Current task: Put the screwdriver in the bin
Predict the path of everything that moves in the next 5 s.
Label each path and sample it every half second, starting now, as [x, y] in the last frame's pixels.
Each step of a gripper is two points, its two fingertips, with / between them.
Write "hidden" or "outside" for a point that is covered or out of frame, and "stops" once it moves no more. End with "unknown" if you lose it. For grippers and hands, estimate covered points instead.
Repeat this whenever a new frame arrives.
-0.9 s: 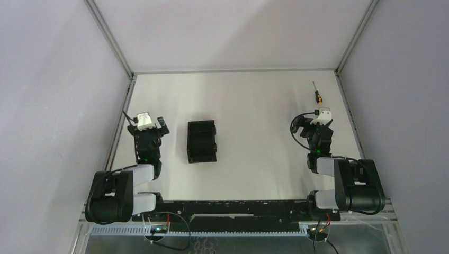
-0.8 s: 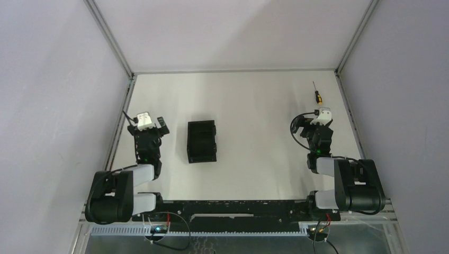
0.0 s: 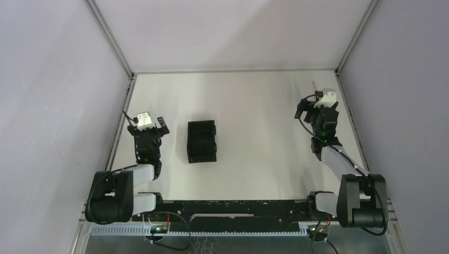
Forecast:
yellow and black screwdriver: [318, 95] [318, 95] [318, 95] [318, 95] [318, 95] [319, 94] [315, 93] [304, 87] [273, 81] [222, 110] [202, 136]
right gripper: [296, 117]/[307, 121] [311, 85]/[321, 89] [309, 83]/[321, 86] [310, 93]/[321, 97] [315, 95]/[321, 98] [316, 97]/[320, 98] [312, 96]/[316, 98] [301, 91]/[306, 93] [271, 86]/[277, 88] [221, 117]/[228, 116] [202, 140]/[208, 139]

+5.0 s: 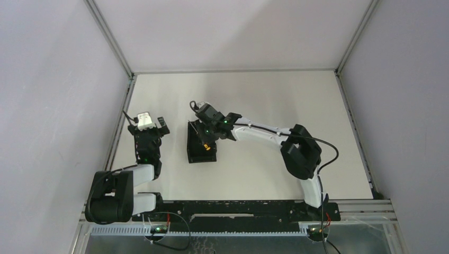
right gripper: [201, 142]/[207, 140] [199, 146]/[204, 145] [199, 148]/[205, 146] [192, 143]/[206, 140] [202, 125]/[215, 123] [259, 87]/[273, 88] [293, 107]/[306, 111] [293, 129]/[303, 133] stops

